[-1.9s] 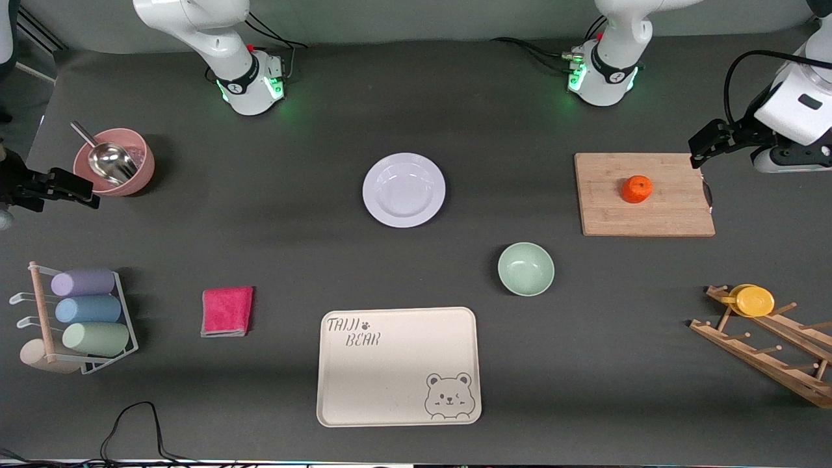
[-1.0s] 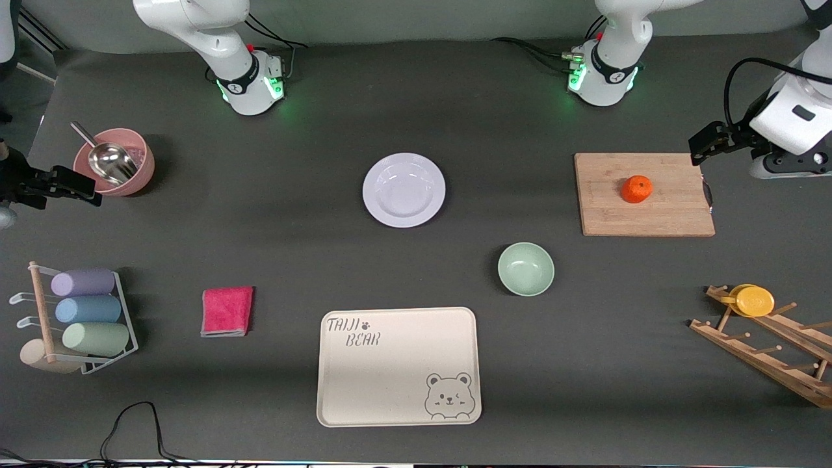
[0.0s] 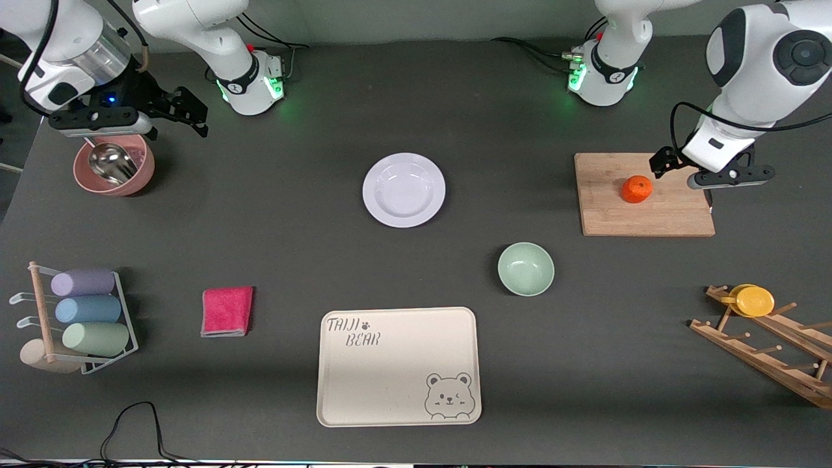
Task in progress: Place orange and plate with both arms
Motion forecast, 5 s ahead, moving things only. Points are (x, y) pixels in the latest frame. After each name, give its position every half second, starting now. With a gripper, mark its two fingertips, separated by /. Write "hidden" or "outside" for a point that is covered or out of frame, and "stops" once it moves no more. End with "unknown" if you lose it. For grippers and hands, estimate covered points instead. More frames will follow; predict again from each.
orange: (637, 189) (637, 189) (637, 189) (637, 189) (637, 189) (637, 189) (637, 189) (637, 189) (639, 181) (608, 173) (534, 174)
robot's left gripper: (658, 175)/(701, 171) (646, 179)/(686, 174) (640, 185)/(677, 181) (632, 194)/(666, 190) (626, 193)/(659, 189) (624, 193)/(656, 189) (628, 194)/(650, 191) (628, 194)/(650, 191) (633, 189)/(656, 187) (598, 165)/(625, 164) (468, 149)/(494, 144)
robot's right gripper: (157, 137)/(204, 134) (178, 139)/(222, 134) (239, 153)/(270, 145) (295, 162)/(311, 151) (322, 178)/(330, 165) (327, 185)/(334, 172) (326, 190)/(331, 176) (330, 188)/(334, 179) stops

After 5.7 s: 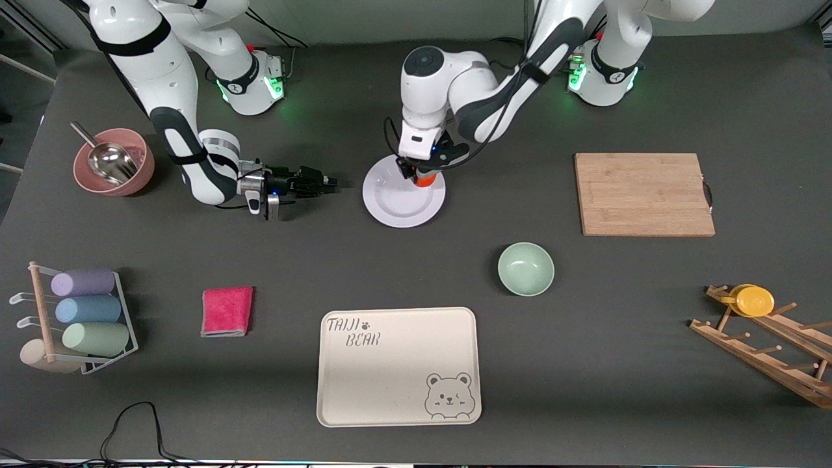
orange: (424, 174) (419, 181) (415, 188) (411, 195) (411, 195) (411, 195) (411, 196) (403, 198) (391, 215) (389, 255) (395, 302)
pale lavender plate: (404, 190) (404, 190) (404, 190) (404, 190) (404, 190) (404, 190) (405, 190) (397, 192) (384, 209) (382, 248) (388, 295)
robot's left gripper: (413, 179)/(434, 169) (402, 191)/(420, 179) (395, 195)/(422, 178) (408, 208)/(437, 190) (468, 209)/(505, 189) (599, 199)/(647, 189) (671, 195)/(722, 192) (676, 192)/(725, 187) (691, 184)/(740, 178) (694, 181)/(746, 175) (691, 186)/(743, 181)
robot's right gripper: (335, 188)/(337, 182) (336, 190)/(338, 184) (336, 190)/(338, 184) (345, 191)/(347, 186) (360, 192)/(362, 186) (369, 193)/(372, 187) (375, 190)/(376, 189) (370, 195)/(370, 194) (349, 195)/(349, 194) (352, 262)/(352, 261) (362, 333)/(362, 332)

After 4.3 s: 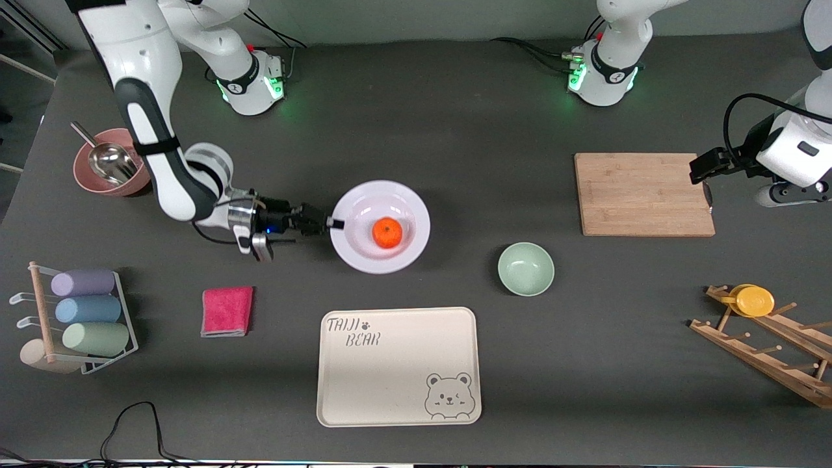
orange: (386, 233) (392, 280) (398, 327) (403, 372) stops
pale lavender plate: (380, 226) (385, 273) (391, 321) (397, 365) stops
robot's left gripper: (694, 179)/(746, 173) (696, 185)/(748, 180) (694, 187)/(746, 183) (700, 191)/(753, 187) (702, 198)/(755, 194) stops
robot's right gripper: (345, 226)/(345, 225) (360, 303)/(360, 303) (361, 355)/(361, 355) (362, 359)/(362, 359) (365, 356)/(365, 356) (362, 356)/(366, 356) (357, 355)/(362, 355) (300, 344)/(308, 343) (226, 319)/(244, 313) (111, 255)/(147, 246) (57, 206)/(102, 201)

